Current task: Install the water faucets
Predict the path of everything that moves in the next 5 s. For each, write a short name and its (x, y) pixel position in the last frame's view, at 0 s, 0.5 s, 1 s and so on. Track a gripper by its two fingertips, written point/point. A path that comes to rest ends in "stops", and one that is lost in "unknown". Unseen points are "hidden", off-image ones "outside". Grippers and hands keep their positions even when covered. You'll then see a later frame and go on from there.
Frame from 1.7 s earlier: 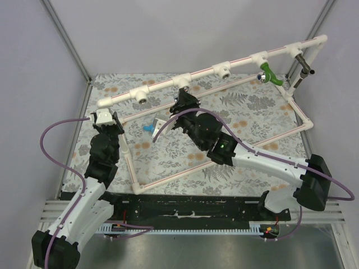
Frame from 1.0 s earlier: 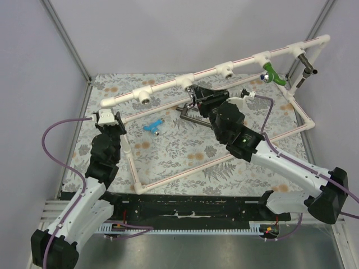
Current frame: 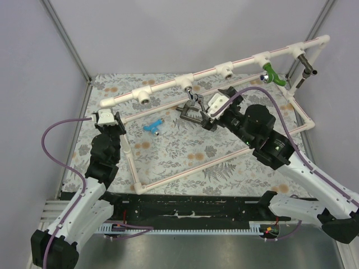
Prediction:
right gripper: (220, 90)/(204, 124) (203, 92)/(191, 111) (195, 95)/(186, 102) (193, 93)/(184, 105) (189, 91)/(192, 104) (194, 96)/(204, 113) (203, 99)/(207, 128) (202, 89)/(190, 123) (186, 88)/(178, 105) (191, 90)/(189, 101) (200, 89)/(204, 101)

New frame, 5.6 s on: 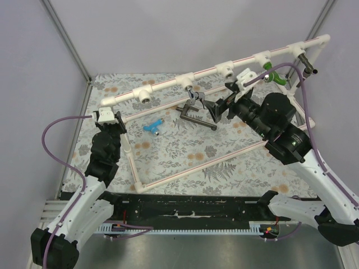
right gripper: (203, 101)/(217, 122) (211, 88)/(192, 108) (195, 89)/(190, 102) (194, 85)/(197, 99) (205, 83)/(204, 107) (207, 90)/(192, 121) (195, 91)/(185, 104) (193, 92)/(185, 100) (200, 89)/(196, 100) (206, 87)/(209, 108) (201, 97)/(187, 120)

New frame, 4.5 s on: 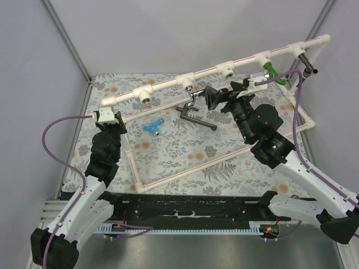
right gripper: (206, 87)/(210, 109) (201, 97)/(185, 121) (196, 90)/(183, 109) (189, 91)/(189, 103) (196, 81)/(202, 101) (195, 81)/(198, 101) (189, 85)/(188, 101) (188, 87)/(186, 101) (197, 84)/(200, 100) (206, 83)/(202, 106) (200, 90)/(181, 130)

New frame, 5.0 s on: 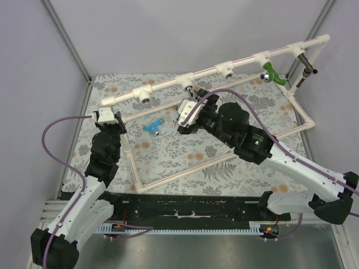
chrome faucet: (194, 98) hidden (189, 98) (188, 98) (188, 98) (187, 98) (188, 97) (187, 96) (186, 92) (178, 79) (174, 73)
white pipe frame: (215, 114) (215, 114) (215, 114) (215, 114) (215, 114) (215, 114) (215, 114) (214, 114) (214, 111) (212, 103) (211, 99)
left gripper: (110, 122)/(119, 118) (110, 122)/(120, 118) (110, 122)/(120, 119) (110, 122)/(119, 119) (110, 122)/(119, 119) (110, 122)/(119, 119) (110, 122)/(119, 119) (110, 122)/(119, 119) (109, 116)/(119, 112) (106, 94)/(115, 91) (95, 86)/(104, 82)
right gripper: (200, 90)/(181, 130) (195, 90)/(180, 109) (195, 85)/(195, 100) (209, 77)/(199, 97) (208, 80)/(190, 98) (187, 89)/(178, 108) (189, 91)/(183, 104) (195, 85)/(196, 100) (211, 90)/(213, 111) (236, 109)/(266, 118) (245, 117)/(288, 121)

